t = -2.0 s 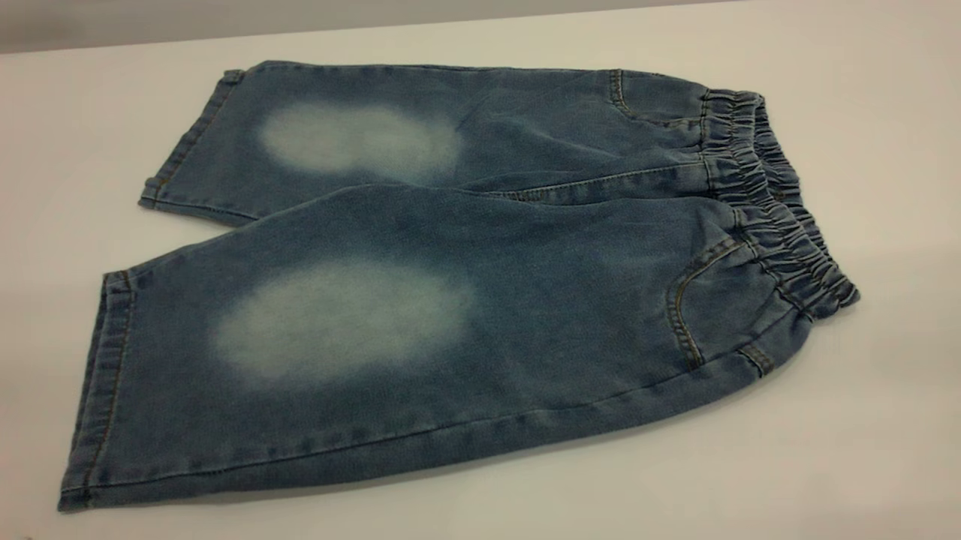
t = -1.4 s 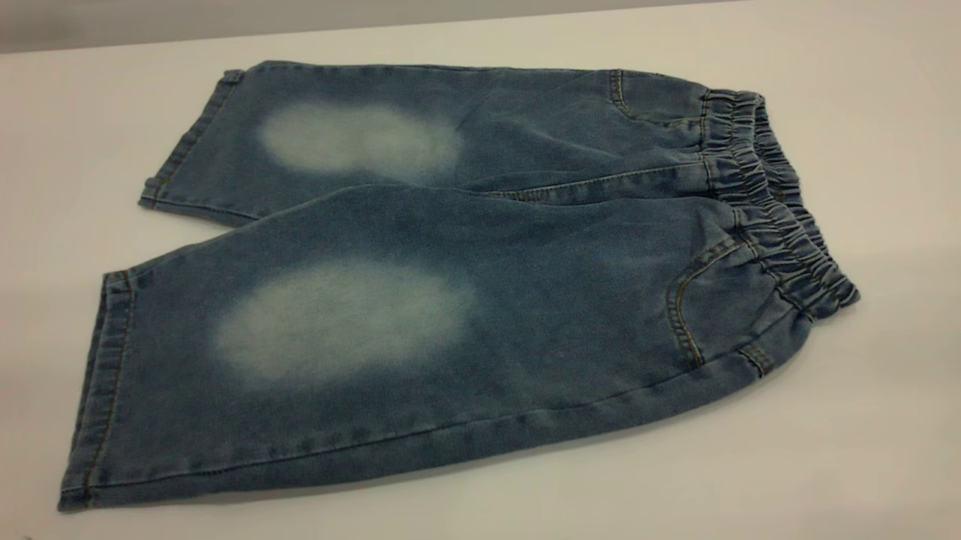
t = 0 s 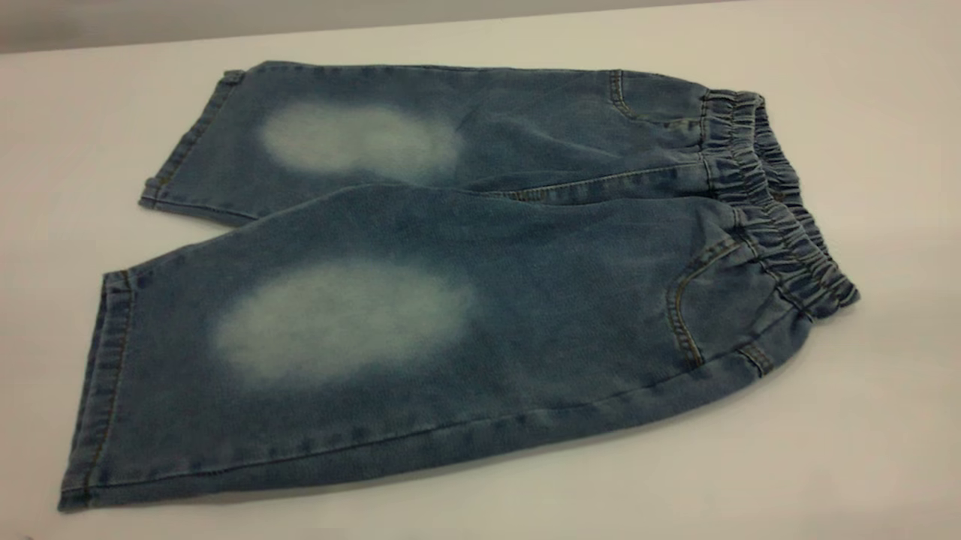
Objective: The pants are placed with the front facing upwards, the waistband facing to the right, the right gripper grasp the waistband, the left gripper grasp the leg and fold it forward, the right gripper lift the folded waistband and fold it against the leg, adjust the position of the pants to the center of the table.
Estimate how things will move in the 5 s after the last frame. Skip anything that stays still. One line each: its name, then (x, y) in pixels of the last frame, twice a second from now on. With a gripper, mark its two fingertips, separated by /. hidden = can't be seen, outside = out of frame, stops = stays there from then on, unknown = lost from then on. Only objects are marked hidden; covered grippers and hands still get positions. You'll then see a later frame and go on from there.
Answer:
robot's left gripper: outside outside outside (15, 171)/(54, 193) (124, 204)/(158, 233) (152, 217)/(184, 248) (153, 216)/(183, 249) (153, 218)/(183, 252) (153, 217)/(183, 250) (150, 220)/(180, 255) (58, 396)/(68, 451)
robot's right gripper: outside outside outside (803, 255)/(849, 289) (767, 340)/(808, 368) (816, 282)/(855, 310) (827, 252)/(863, 281) (804, 295)/(837, 327) (775, 281)/(801, 313) (776, 293)/(792, 314) (783, 302)/(785, 305)

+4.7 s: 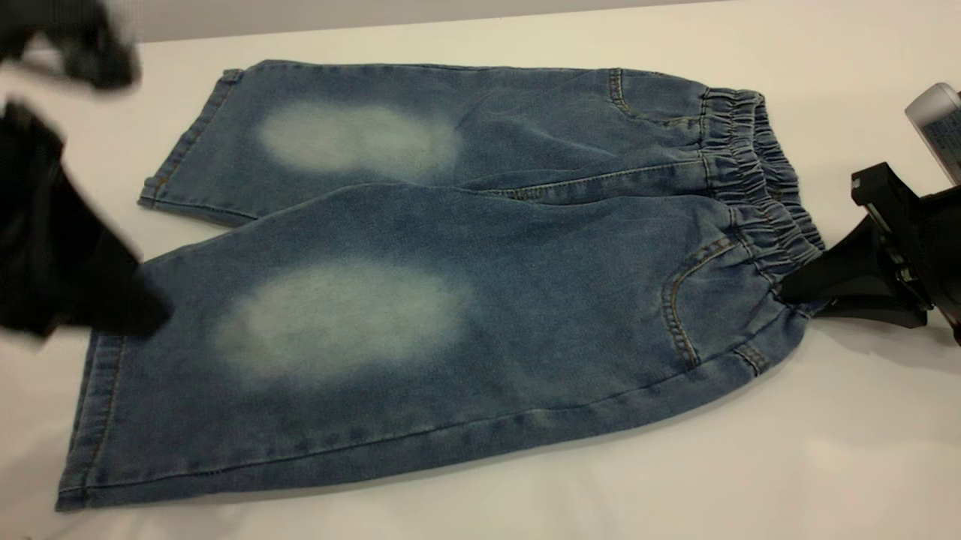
blue denim pants: (441, 262) (440, 262) (439, 262) (438, 262) (438, 262) (438, 262) (435, 265) (430, 268) (455, 263) (483, 255) (464, 186)
robot's left gripper: (122, 279)/(145, 321) (17, 448)/(18, 512) (23, 471)/(14, 538) (68, 474)/(58, 538) (107, 451)/(103, 510) (102, 473)/(96, 527) (86, 497)/(85, 515) (75, 468)/(75, 477) (19, 361)/(20, 371) (36, 118)/(41, 129) outside
robot's right gripper: (786, 306)/(789, 310) (776, 293)/(778, 296) (771, 285)/(773, 288) (770, 283)/(772, 286) (768, 279)/(770, 283) (768, 279)/(770, 283) (766, 278)/(768, 281) (761, 270)/(762, 274) (834, 298)/(834, 304) (853, 314)/(853, 321) (856, 263)/(856, 269)

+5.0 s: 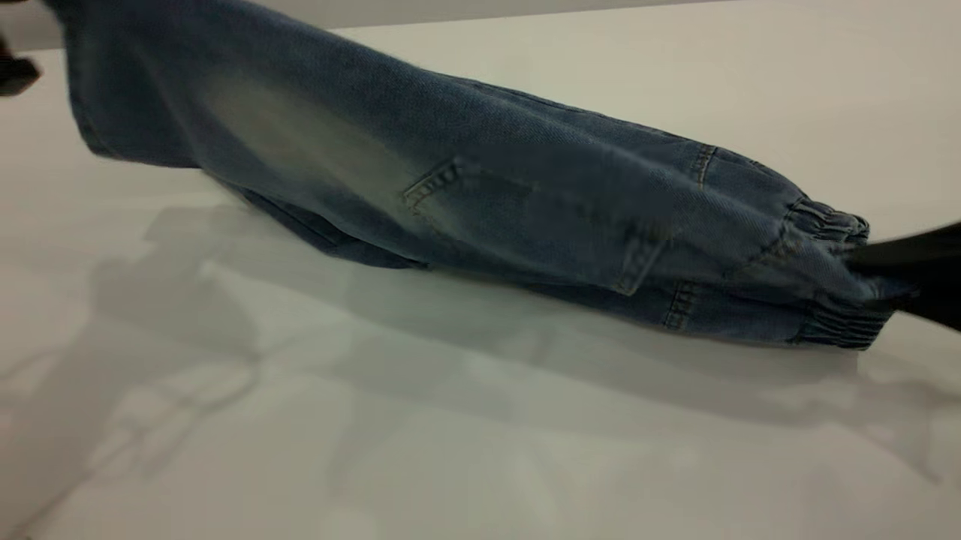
blue denim pants: (463, 186) (481, 181) (500, 175) (519, 170) (512, 180) (503, 188) (505, 197) (505, 196) (505, 195) stops
robot's left gripper: outside outside (232, 14)/(235, 21) (240, 38)/(243, 44) (244, 51)/(247, 58) (239, 41)/(255, 73) (267, 8)/(300, 56) outside outside outside outside
robot's right gripper: (856, 270)/(856, 276) (861, 166)/(861, 171) (863, 111)/(863, 116) (863, 123)/(864, 131) (862, 110)/(866, 150) (863, 122)/(868, 166) (766, 178)/(784, 235) (754, 158)/(782, 222) (779, 191)/(820, 252) (811, 185)/(849, 247) (829, 202)/(847, 231)

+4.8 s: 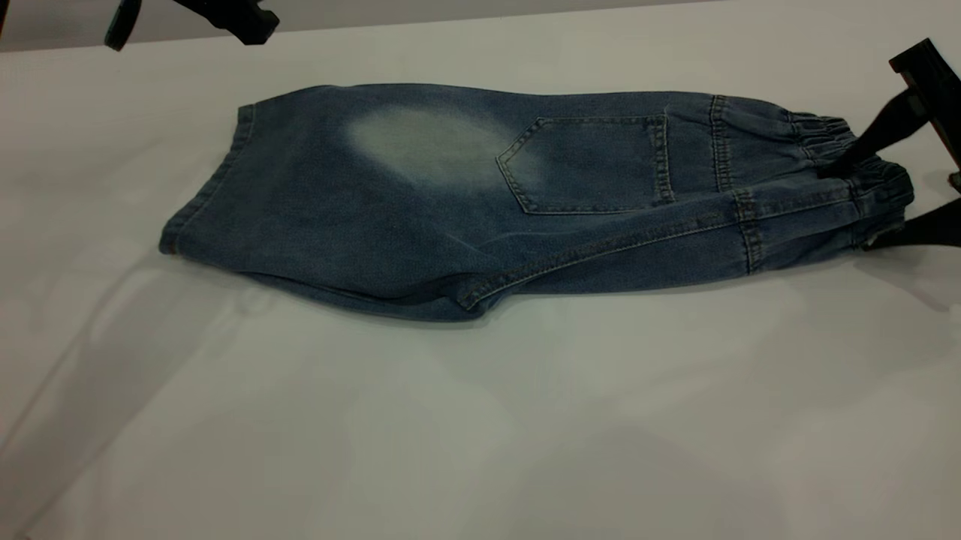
blue denim pants: (510, 192) (513, 186) (531, 162) (542, 164) (549, 161) (545, 164) (550, 171) (541, 179) (511, 196) (487, 208) (470, 221)
robot's left gripper: outside outside/(308, 18) (383, 124)/(406, 160) (446, 195)/(464, 229) (440, 177)/(455, 210) (351, 154)/(369, 184) (397, 176)/(413, 207) (383, 1)/(403, 39) outside outside outside
robot's right gripper: (821, 193)/(852, 241) (835, 199)/(839, 204) outside outside outside outside outside outside (430, 11)/(435, 16) (329, 131)/(336, 135) (275, 102)/(326, 136)

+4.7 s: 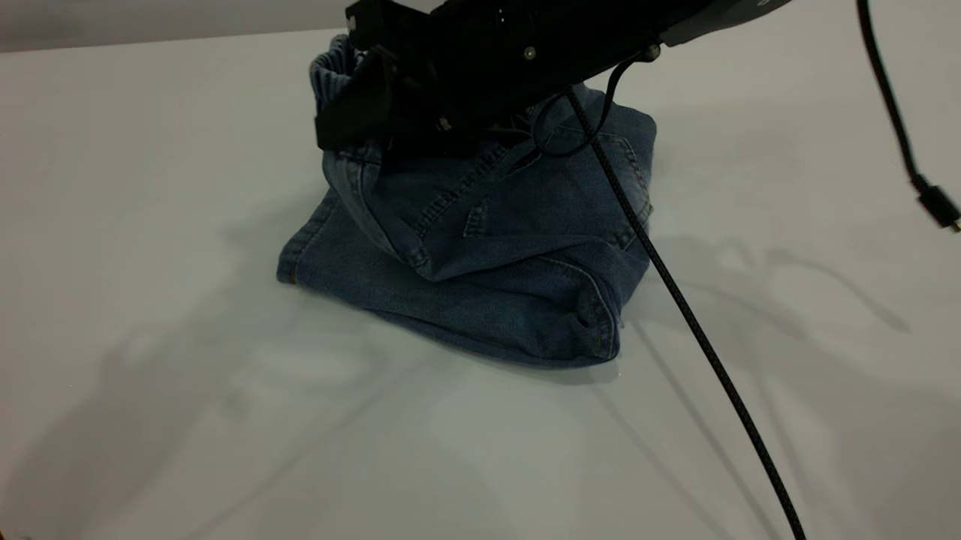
blue denim pants: (480, 214) (463, 226) (463, 226) (463, 226) (463, 226) (465, 228) (476, 233) (484, 236) stops
robot's right gripper: (321, 144)/(342, 156) (283, 82)/(340, 124) (285, 73)/(345, 116) (377, 199)/(437, 218) (369, 141)/(428, 165) (386, 190)/(435, 216) (398, 258)/(455, 269) (438, 300)/(494, 295) (454, 280)/(506, 271) (405, 5)/outside outside

